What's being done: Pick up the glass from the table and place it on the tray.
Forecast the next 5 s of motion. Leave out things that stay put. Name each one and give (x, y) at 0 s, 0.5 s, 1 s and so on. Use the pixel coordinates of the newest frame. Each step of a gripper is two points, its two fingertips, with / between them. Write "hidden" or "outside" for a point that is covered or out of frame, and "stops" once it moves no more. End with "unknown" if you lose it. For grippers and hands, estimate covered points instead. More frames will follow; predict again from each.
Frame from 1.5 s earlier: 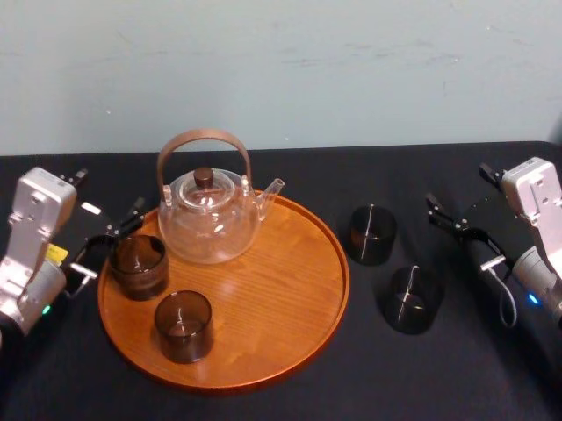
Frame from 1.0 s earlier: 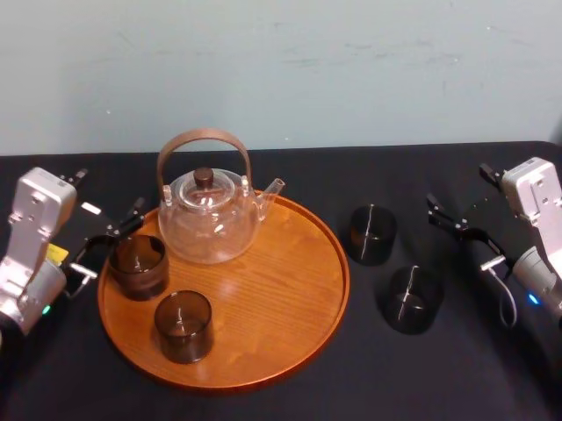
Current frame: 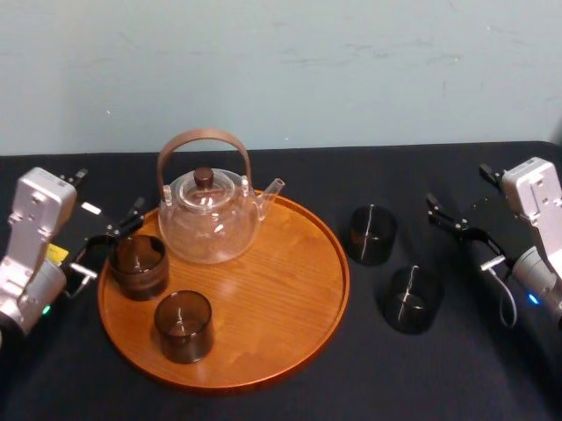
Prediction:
robot's right gripper: (432, 193)/(482, 167) (432, 193)/(482, 167) (432, 197)/(481, 170) (443, 210)/(493, 183) (454, 250)/(501, 219) (450, 285)/(493, 252) (438, 312)/(478, 276) (421, 326)/(458, 289) (416, 321)/(453, 287) (411, 323)/(447, 290) (403, 312)/(439, 280)

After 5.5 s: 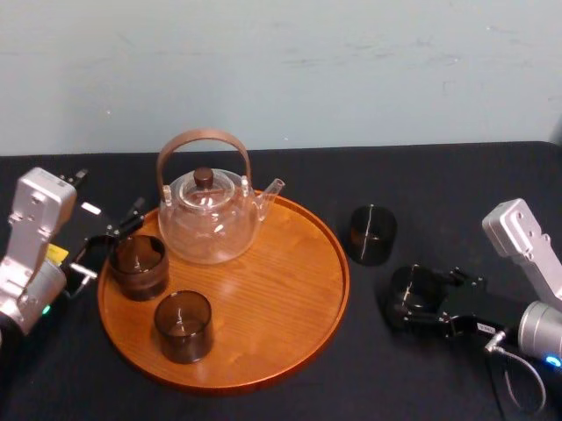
smoky glass cup: (413, 300) (413, 299) (414, 298) (405, 285) (390, 264) (364, 250) (321, 265) (297, 281) (282, 298) (275, 310) (275, 313)
robot's right gripper: (397, 305)/(433, 274) (392, 303)/(427, 271) (394, 301)/(426, 272) (395, 300)/(427, 271) (382, 271)/(412, 237) (338, 260)/(366, 222) (300, 276)/(324, 236) (271, 293)/(294, 251) (260, 312)/(281, 270) (257, 322)/(278, 281) (259, 325)/(279, 284)

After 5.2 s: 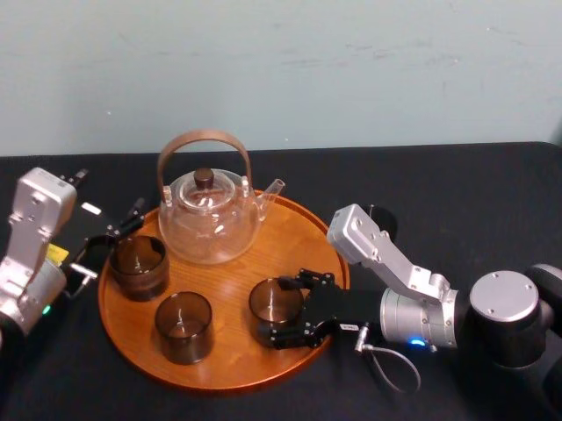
robot's right gripper: (259, 325)/(280, 284) (260, 330)/(282, 284) (259, 329)/(282, 283) (280, 336)/(301, 289) (322, 346)/(343, 297) (361, 311)/(388, 269) (390, 270)/(426, 241) (391, 251)/(429, 228) (376, 249)/(412, 225) (366, 244)/(402, 221) (357, 238)/(392, 215)

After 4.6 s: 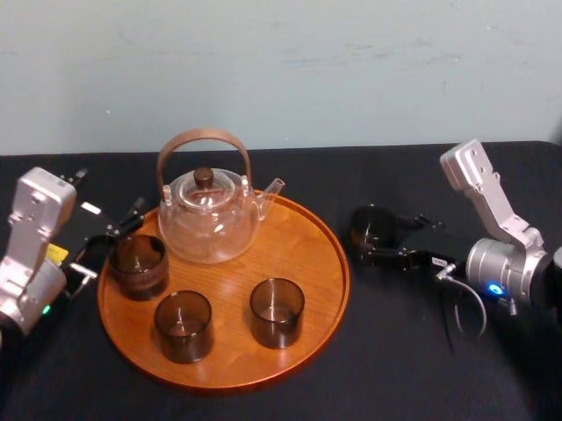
smoky glass cup: (372, 235) (372, 235) (372, 235) (373, 235) (374, 234) (372, 218) (352, 207) (321, 212) (303, 226) (301, 234) (300, 240)
robot's right gripper: (364, 244)/(399, 220) (357, 237)/(392, 214) (352, 233)/(388, 209) (355, 231)/(387, 210) (355, 231)/(387, 210) (356, 219)/(389, 198) (337, 202)/(368, 176) (299, 213)/(328, 185) (285, 228)/(312, 199) (282, 237)/(309, 209) (283, 243)/(310, 216)

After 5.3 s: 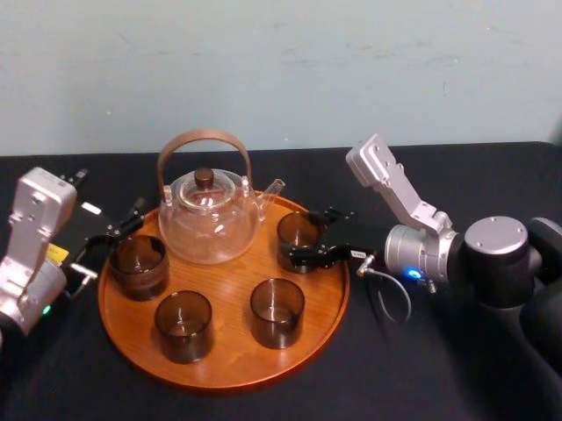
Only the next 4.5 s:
robot's right gripper: (283, 245)/(310, 217) (283, 249)/(312, 219) (283, 249)/(313, 218) (286, 248)/(315, 217) (310, 259)/(339, 226) (351, 263)/(382, 229) (392, 228)/(432, 201) (419, 209)/(466, 191) (417, 203)/(465, 186) (417, 203)/(465, 186)

